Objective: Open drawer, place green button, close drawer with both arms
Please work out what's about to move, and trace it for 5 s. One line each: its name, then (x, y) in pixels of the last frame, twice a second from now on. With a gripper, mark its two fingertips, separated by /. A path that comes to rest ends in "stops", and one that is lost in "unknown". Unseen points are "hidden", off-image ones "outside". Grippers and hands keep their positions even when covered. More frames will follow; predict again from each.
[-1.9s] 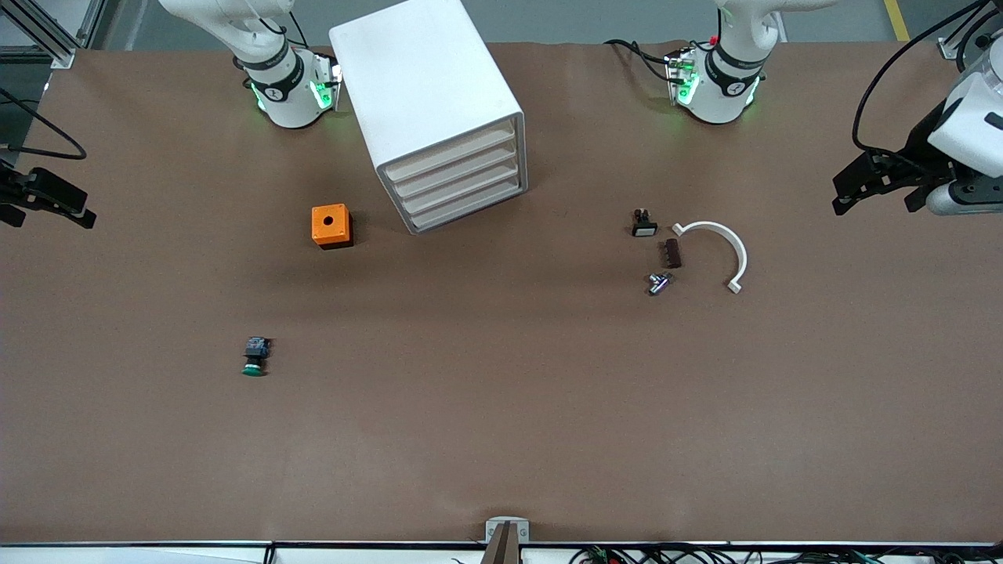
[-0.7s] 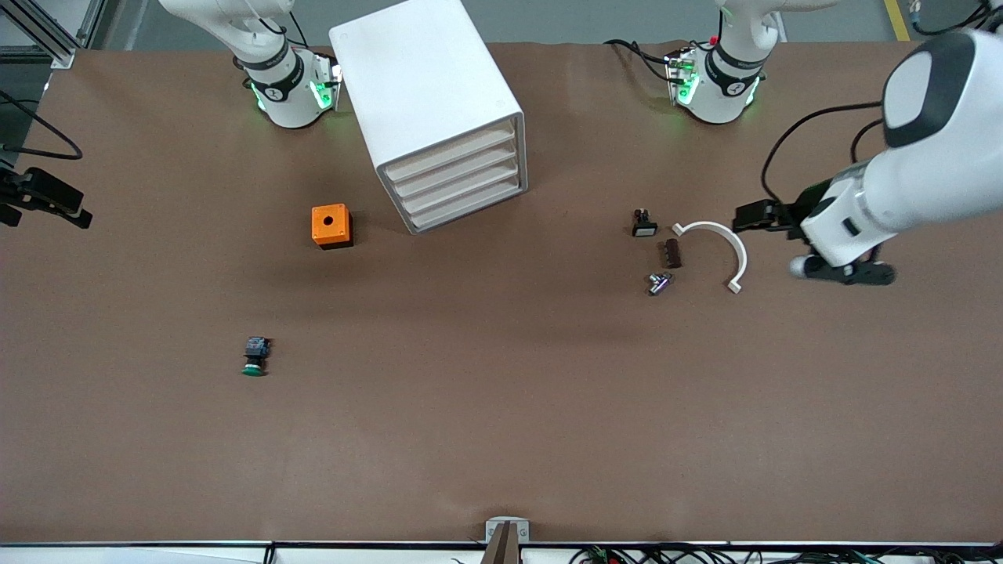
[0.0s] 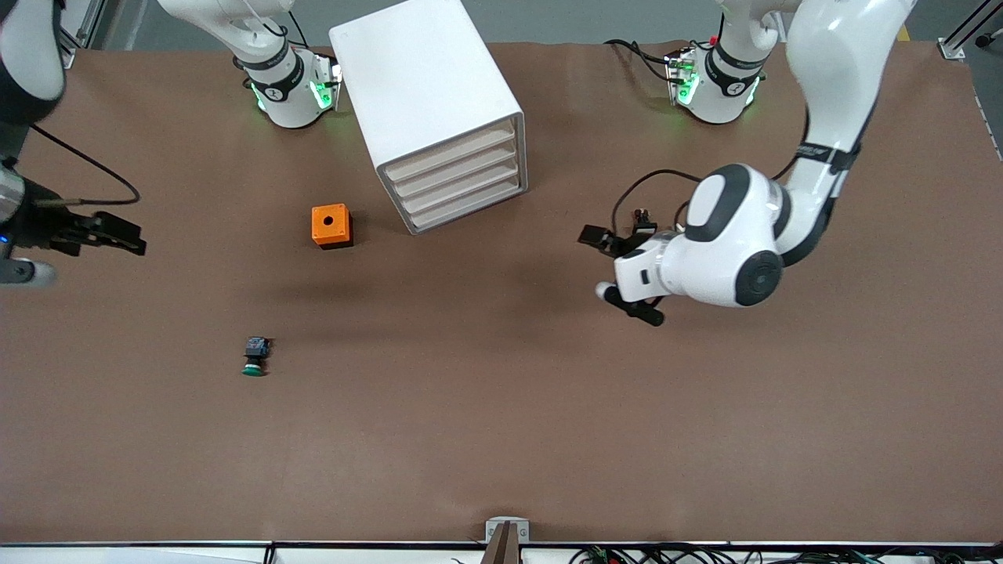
green push button: (255, 356) (255, 356) (255, 356) (255, 356) (255, 356) (255, 356) (255, 357) (251, 362) (248, 360) (281, 337) (344, 301)
white drawer: (442, 161) (442, 161) (442, 161) (442, 161) (442, 161) (442, 161) (442, 161) (442, 161) (444, 166) (455, 184) (472, 213)
robot's left gripper: (580, 238)/(616, 257) (517, 232)/(540, 247) (485, 207)/(501, 223) (482, 196)/(495, 216) (471, 186)/(480, 204) (465, 182)/(472, 200) (460, 180)/(467, 197) (452, 183)/(455, 189) (456, 194)/(458, 197) (467, 223)/(469, 226) (492, 258)/(494, 261)
robot's right gripper: (89, 253)/(147, 252) (166, 292)/(218, 295) (202, 312)/(248, 316) (220, 325)/(263, 331) (231, 338)/(271, 344) (236, 341)/(276, 347) (250, 345)/(268, 348) (249, 349)/(266, 351) (245, 350)/(263, 352) (266, 321)/(284, 326) (337, 282)/(353, 293)

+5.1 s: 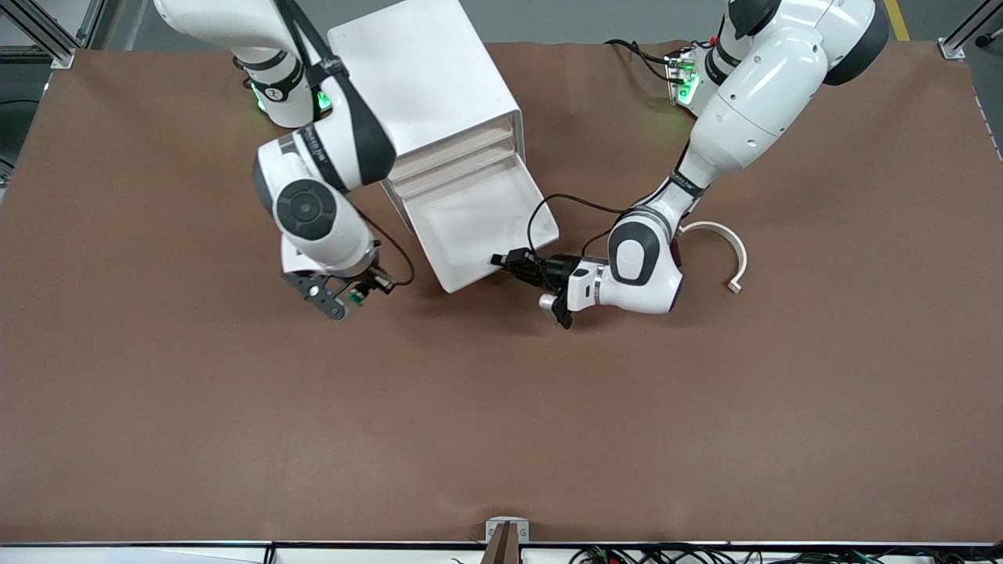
green push button: (360, 291) (423, 253) (461, 234) (469, 235) stops
robot's left gripper: (492, 260)/(495, 262) (502, 269)/(514, 278) (531, 289)/(558, 300) (579, 308)/(612, 320) (622, 326)/(662, 338) (633, 331)/(680, 339) (639, 339)/(687, 336) (610, 337)/(655, 323) (580, 337)/(623, 321) (533, 319)/(572, 301) (512, 303)/(549, 286)
robot's right gripper: (366, 270)/(381, 283) (429, 233)/(441, 248) (472, 213)/(482, 229) (476, 220)/(485, 235) (479, 220)/(488, 235) (477, 211)/(495, 237) (439, 189)/(464, 231) (305, 176)/(346, 214) (158, 194)/(211, 210) (55, 208)/(111, 215) (32, 211)/(92, 218)

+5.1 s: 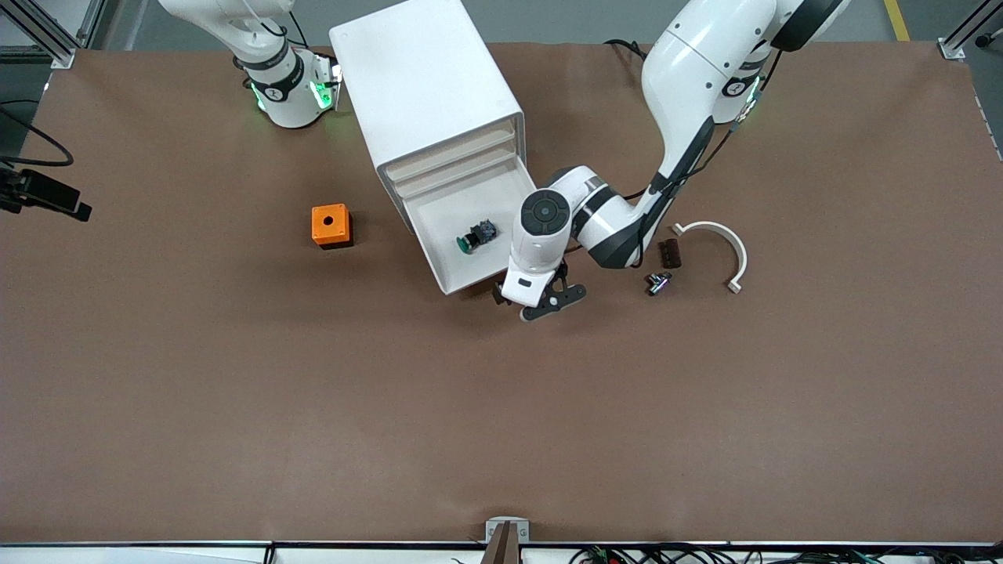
green push button: (476, 237) (476, 237) (461, 209) (452, 189) hidden hidden hidden hidden hidden hidden hidden
white drawer: (476, 222) (476, 222) (461, 195) (450, 175) (444, 164) stops
robot's left gripper: (509, 300)/(546, 283) (492, 285)/(529, 269) (468, 260)/(504, 243) (453, 235)/(489, 220) (445, 221)/(481, 205) (439, 213)/(474, 196) (472, 286)/(509, 269) (529, 324)/(571, 311) (638, 345)/(687, 341) (744, 307)/(802, 305) (798, 253)/(863, 249)

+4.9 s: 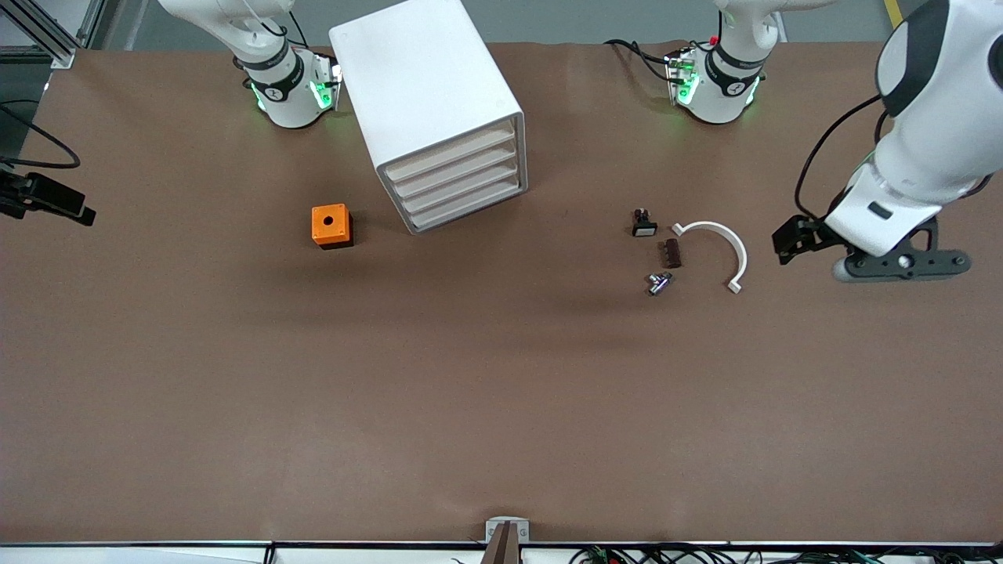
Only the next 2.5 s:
robot's left gripper: (786, 259)/(849, 256) (851, 238)/(915, 228) (860, 217)/(928, 208) (852, 220)/(919, 212) (849, 218)/(914, 212) (855, 219)/(923, 214)

